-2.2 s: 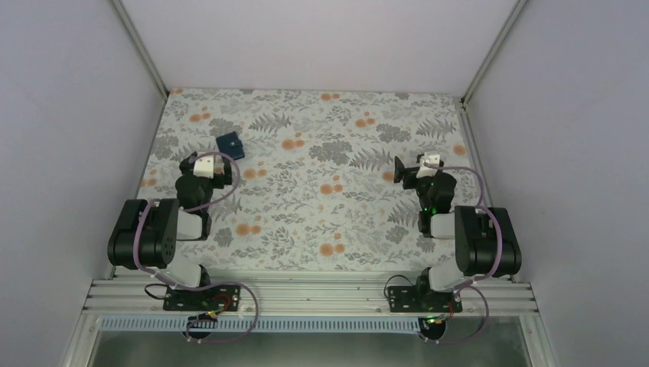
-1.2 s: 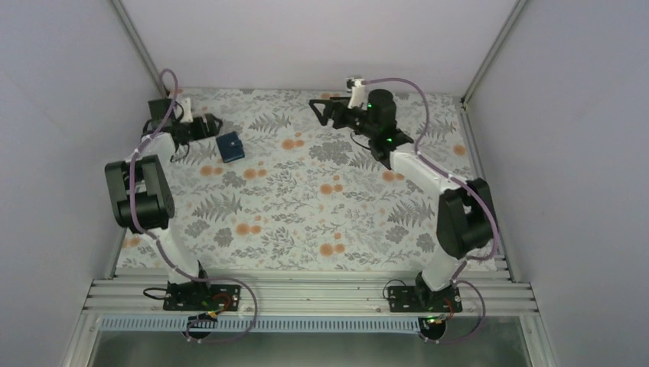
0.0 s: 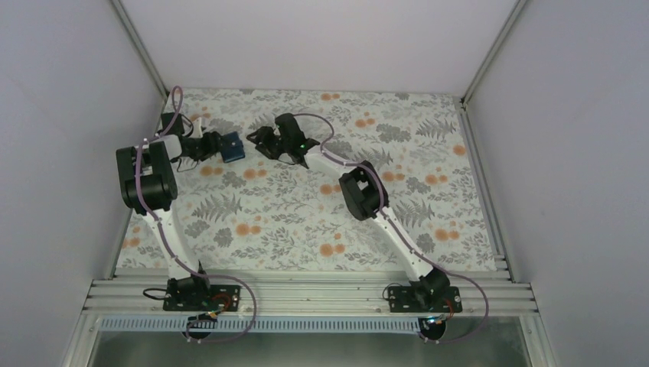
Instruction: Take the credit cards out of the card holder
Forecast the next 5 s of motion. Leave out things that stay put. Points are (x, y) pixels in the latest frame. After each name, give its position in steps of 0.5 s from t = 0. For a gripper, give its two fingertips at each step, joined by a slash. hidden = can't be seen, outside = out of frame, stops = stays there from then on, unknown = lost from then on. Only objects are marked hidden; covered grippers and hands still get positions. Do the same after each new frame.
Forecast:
dark blue card holder: (231, 147) (234, 142) (236, 137) (256, 124) (271, 121) (274, 138) (271, 143) (265, 129) (259, 119) stops
robot's left gripper: (220, 149)/(231, 143) (225, 149)/(229, 146) (228, 141)/(229, 141) (242, 114)/(243, 115) (259, 115)/(260, 117) (260, 121)/(264, 144) (269, 142)/(269, 146) (255, 113)/(258, 115) (251, 109)/(254, 111) stops
robot's right gripper: (248, 138)/(256, 147) (242, 146)/(244, 149) (249, 140)/(260, 149) (299, 98)/(316, 92) (278, 122)/(281, 107) (278, 129)/(278, 125) (276, 147)/(276, 140) (286, 109)/(300, 103) (257, 117)/(268, 112) stops

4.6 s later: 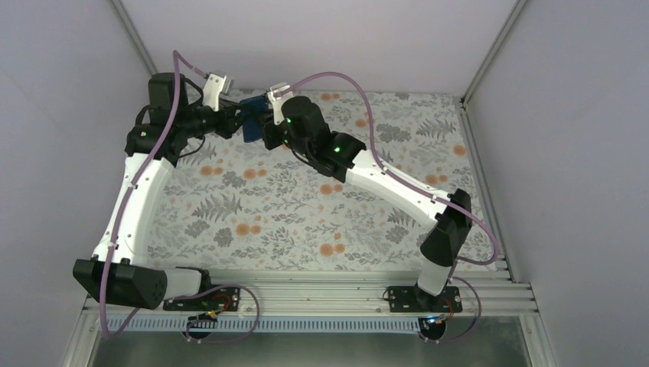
dark blue card holder: (258, 119) (257, 119) (257, 119) (264, 128) (264, 131) (268, 139) (272, 149) (273, 156) (274, 153) (278, 134) (279, 123)
robot's left gripper: (249, 109)/(253, 110) (249, 109)/(252, 111) (250, 109)/(253, 111) (261, 117)/(264, 119) (258, 121)/(261, 124) (260, 126)/(262, 128) (267, 140)/(267, 144) (267, 145)/(267, 149) (266, 146)/(266, 150) (254, 120)/(268, 143) (250, 120)/(267, 140)
robot's right gripper: (257, 116)/(267, 112) (255, 121)/(267, 116) (263, 119)/(265, 118) (307, 116)/(308, 115) (288, 132)/(298, 120) (282, 122)/(298, 106) (294, 145)/(302, 124) (290, 158)/(295, 135) (279, 162)/(279, 156) (280, 149)/(281, 147) (279, 134)/(281, 133)

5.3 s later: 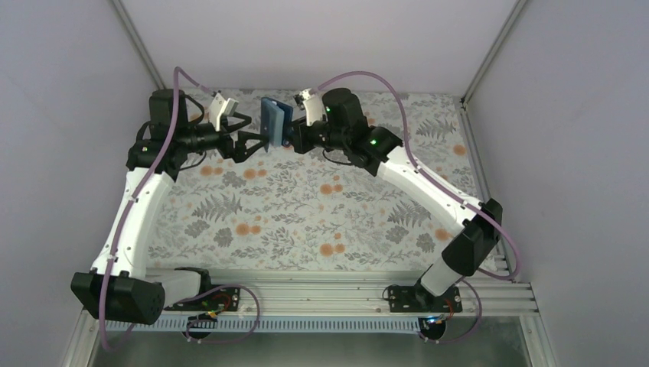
dark blue card holder: (277, 123) (272, 126) (266, 125) (260, 124) (257, 123) (256, 126) (259, 126) (257, 126) (258, 132) (255, 136) (275, 135)
robot's left gripper: (250, 119)/(267, 139) (246, 119)/(267, 136) (237, 107)/(262, 125) (239, 113)/(263, 135) (234, 111)/(260, 131) (245, 120)/(261, 142) (238, 119)/(258, 149) (235, 113)/(251, 129) (245, 129)/(246, 131) (245, 131)/(247, 132) (233, 121)/(247, 135)
robot's right gripper: (278, 130)/(280, 130) (274, 133)/(276, 132) (267, 133)/(269, 133) (262, 131)/(263, 131) (261, 132)/(262, 131) (263, 137)/(264, 136) (263, 136)/(264, 135) (265, 136)/(266, 135) (269, 145)/(277, 132) (256, 155)/(267, 132) (272, 132)/(274, 130)

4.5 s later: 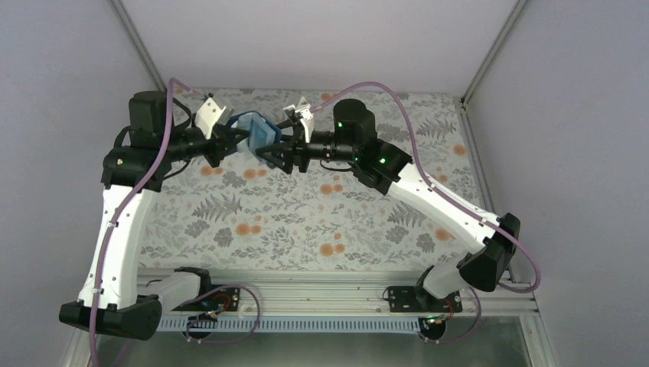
dark blue card holder: (255, 136) (275, 135) (296, 135) (260, 138) (251, 142) (253, 141) (253, 142) (253, 143) (253, 145) stops
robot's left gripper: (245, 131)/(247, 132) (230, 119)/(247, 135) (232, 121)/(242, 129) (256, 145)/(261, 150) (239, 136)/(246, 139) (247, 143)/(252, 148) (251, 151)/(251, 152) (251, 152)/(251, 154) (250, 150)/(250, 157) (249, 148)/(249, 149) (248, 146)/(248, 147)
robot's right gripper: (257, 152)/(267, 132) (274, 131)/(276, 130) (319, 128)/(323, 127) (267, 136)/(270, 135) (261, 143)/(264, 142) (264, 141)/(266, 139) (269, 142)/(270, 139) (267, 156)/(268, 146) (269, 160)/(269, 156) (270, 163)/(270, 159) (275, 167)/(274, 158)

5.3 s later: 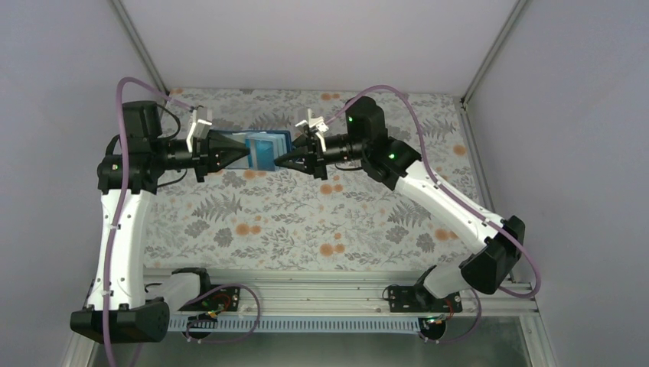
dark blue card holder: (253, 150) (253, 150) (253, 150) (255, 150) (260, 153) (263, 156) (277, 146) (312, 131) (348, 114) (352, 112) (353, 113)
robot's left gripper: (247, 148)/(247, 149) (247, 149)/(247, 150) (247, 148)/(247, 149) (247, 144)/(247, 153) (250, 149)/(250, 150) (250, 150)/(250, 151) (247, 146)/(247, 147) (236, 129)/(237, 130) (263, 158)/(264, 159) (275, 186)/(275, 187) (283, 185)/(284, 196)
robot's right gripper: (276, 161)/(276, 157) (278, 165)/(278, 156) (279, 159)/(279, 156) (281, 160)/(281, 157) (283, 162)/(283, 159) (286, 165)/(286, 163) (302, 155)/(302, 152) (334, 134)/(335, 133) (364, 126)/(365, 125) stops

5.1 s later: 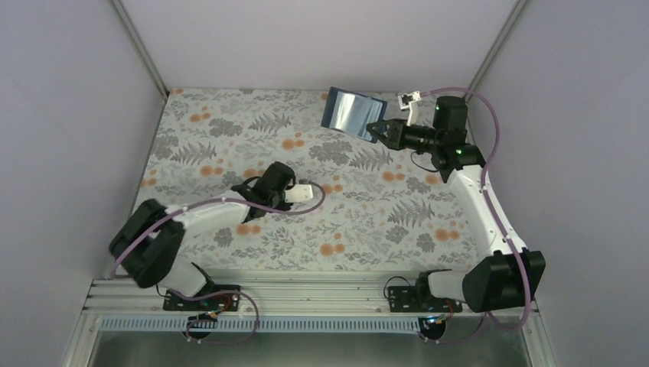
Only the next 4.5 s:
dark blue card holder: (354, 114) (331, 130) (291, 142) (252, 151) (244, 148) (244, 144) (245, 146) (242, 147) (247, 145) (265, 133)
robot's left gripper: (286, 181)/(289, 194) (278, 134)/(293, 170) (256, 126)/(276, 161) (256, 153)/(264, 167) (243, 148)/(250, 156) (236, 142)/(243, 152) (239, 148)/(242, 156) (241, 146)/(242, 151) stops
robot's right gripper: (368, 127)/(369, 127) (346, 141)/(347, 140) (306, 153)/(308, 153) (267, 162)/(269, 161) (258, 162)/(260, 161) (266, 155)/(267, 153) (268, 161)/(268, 159) (267, 161)/(267, 158) (271, 155)/(272, 152) (294, 139)/(295, 137)

